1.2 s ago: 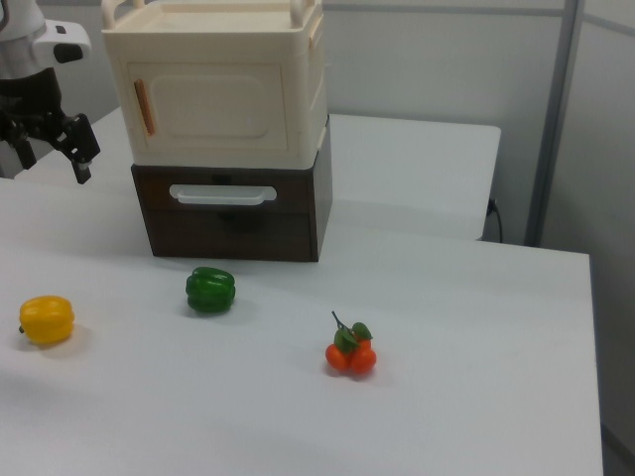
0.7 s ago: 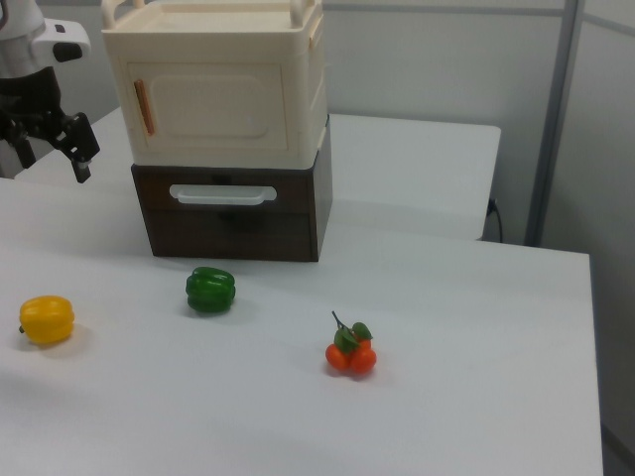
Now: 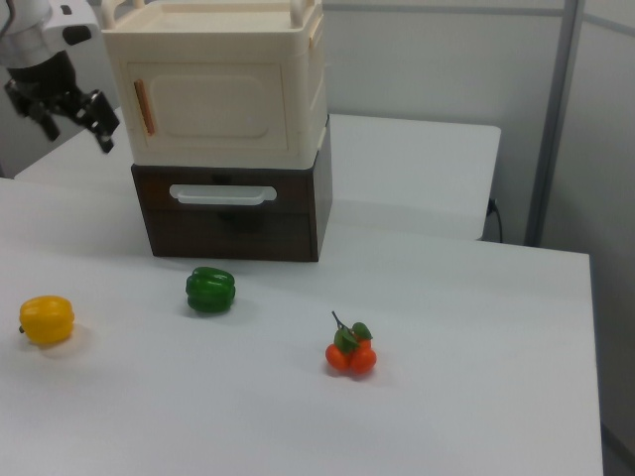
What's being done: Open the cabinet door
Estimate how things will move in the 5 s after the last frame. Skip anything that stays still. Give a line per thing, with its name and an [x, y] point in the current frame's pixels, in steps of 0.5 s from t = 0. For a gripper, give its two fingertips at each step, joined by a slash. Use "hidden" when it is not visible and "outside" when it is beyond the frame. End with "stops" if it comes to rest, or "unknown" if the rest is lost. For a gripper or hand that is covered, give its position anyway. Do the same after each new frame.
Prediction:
cream cabinet door with copper handle: [209, 106] [209, 106] [209, 106] [209, 106] [208, 108] [207, 111] [210, 116] [220, 127] [232, 136] [251, 139] [270, 142]
gripper: [105, 154]/[54, 143] [137, 116]/[102, 110] [150, 108]/[124, 104] [151, 102]/[130, 100] [148, 100]/[141, 100] [147, 101]/[140, 101] [138, 116]/[131, 116] [142, 148]/[139, 148] [213, 192]/[190, 185] [198, 218]/[143, 196] [85, 173]/[34, 155]

